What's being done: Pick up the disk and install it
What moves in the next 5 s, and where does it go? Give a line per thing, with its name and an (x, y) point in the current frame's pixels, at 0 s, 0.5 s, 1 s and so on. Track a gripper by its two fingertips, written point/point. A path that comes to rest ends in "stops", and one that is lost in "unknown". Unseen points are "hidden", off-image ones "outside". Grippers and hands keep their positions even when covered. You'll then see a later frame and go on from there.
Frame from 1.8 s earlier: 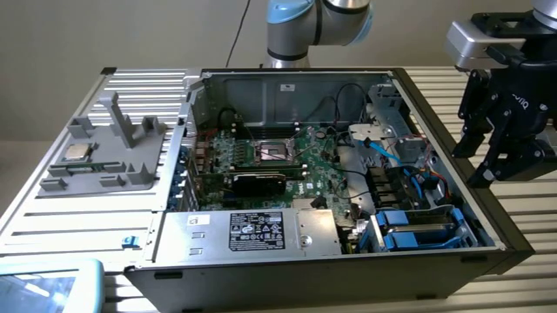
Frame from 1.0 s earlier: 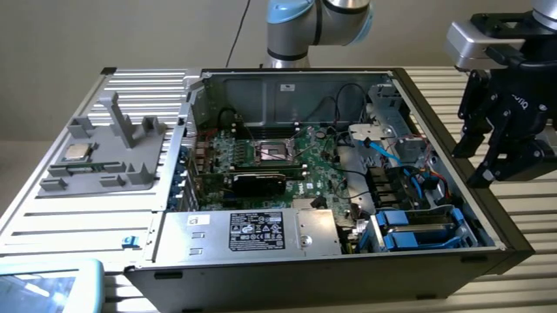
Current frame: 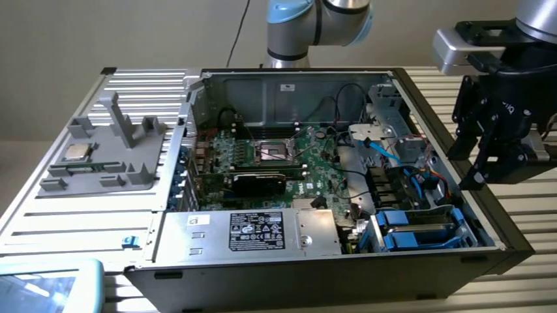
gripper: (455, 159)/(467, 185) (448, 160)/(459, 185) (439, 160)/(450, 185) (434, 156)/(443, 181) (431, 159)/(439, 184) (430, 161)/(437, 185) (429, 162)/(434, 186) (425, 163)/(430, 187) (425, 163)/(428, 187) (425, 164)/(427, 188) (425, 170)/(426, 185)

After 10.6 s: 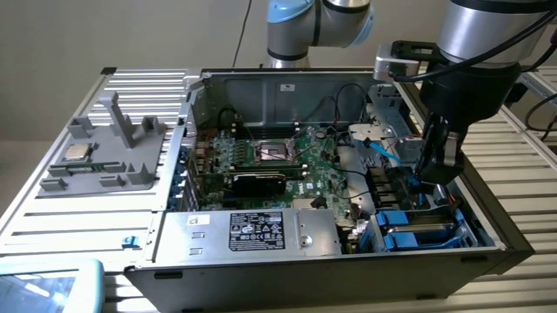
gripper: (423, 175)/(422, 188) (423, 174)/(422, 188) (423, 170)/(423, 192) (425, 168)/(425, 189) (430, 159)/(431, 180) (437, 157)/(438, 179) (445, 157)/(446, 180) stops

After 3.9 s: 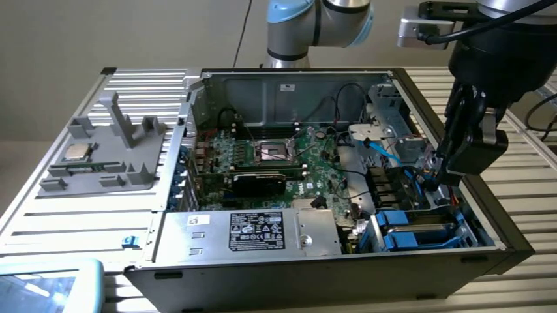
gripper: (445, 157)/(447, 180) (445, 157)/(447, 180) (445, 157)/(447, 180) (448, 162)/(450, 186) (448, 163)/(451, 188) (446, 162)/(452, 187) (445, 161)/(454, 186) (446, 160)/(457, 186) (450, 160)/(463, 185) stops

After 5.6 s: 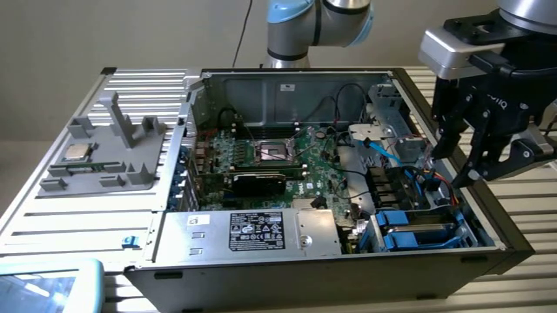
gripper: (441, 157)/(462, 182) (436, 159)/(457, 184) (434, 163)/(455, 189) (434, 166)/(454, 193) (435, 166)/(455, 194) (438, 170)/(458, 198) (441, 173)/(461, 202) (442, 175)/(462, 204) (442, 178)/(462, 207) (444, 181)/(464, 211) (446, 184)/(465, 214)

